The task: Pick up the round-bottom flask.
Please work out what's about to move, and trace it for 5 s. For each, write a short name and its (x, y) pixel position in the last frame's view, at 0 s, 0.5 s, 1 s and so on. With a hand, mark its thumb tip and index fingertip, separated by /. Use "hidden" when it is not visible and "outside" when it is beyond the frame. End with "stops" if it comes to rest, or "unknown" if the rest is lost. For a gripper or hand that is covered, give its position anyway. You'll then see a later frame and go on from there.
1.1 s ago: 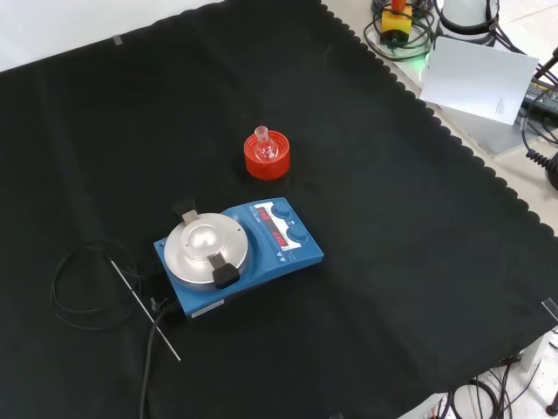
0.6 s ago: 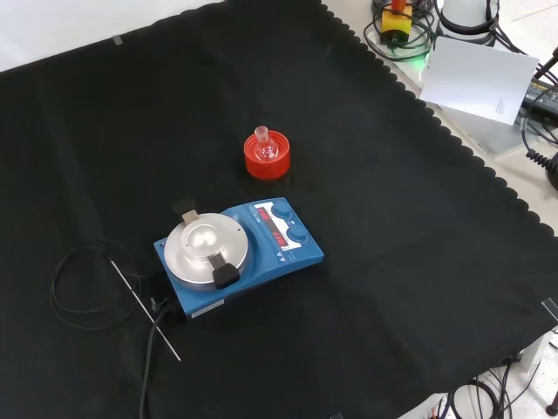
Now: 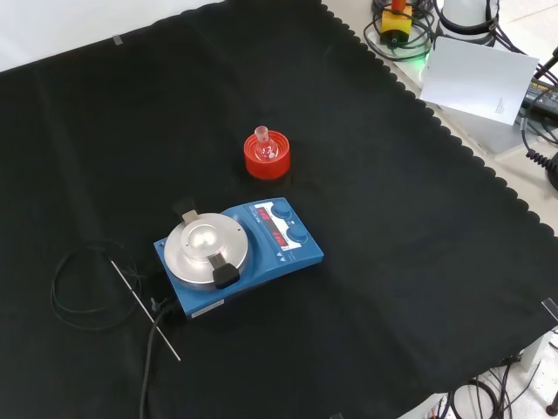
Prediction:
white robot hand: outside outside outside outside outside (287, 107)/(248, 108) (282, 118)/(244, 120) (277, 127)/(240, 129) (273, 135)/(235, 136) (272, 138)/(240, 139) (271, 138)/(242, 139)

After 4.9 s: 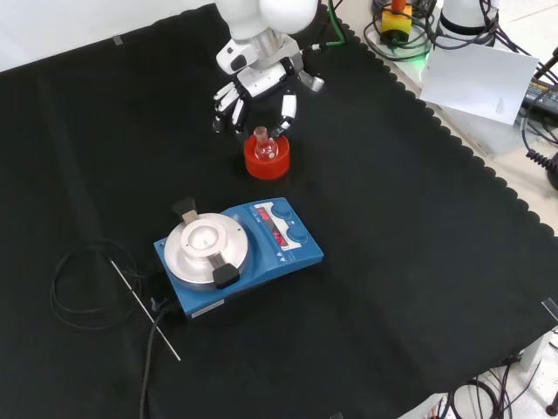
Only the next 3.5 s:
round-bottom glass flask: (265, 146) (265, 146) (264, 148) (259, 140) (263, 128) (266, 126) (261, 123) (254, 120)
white robot hand: (271, 138)/(242, 139) (270, 138)/(242, 140) (273, 143)/(248, 140) (272, 131)/(247, 131) (276, 121)/(252, 117) (279, 120)/(254, 116) (274, 117)/(248, 112) (267, 113)/(242, 109)

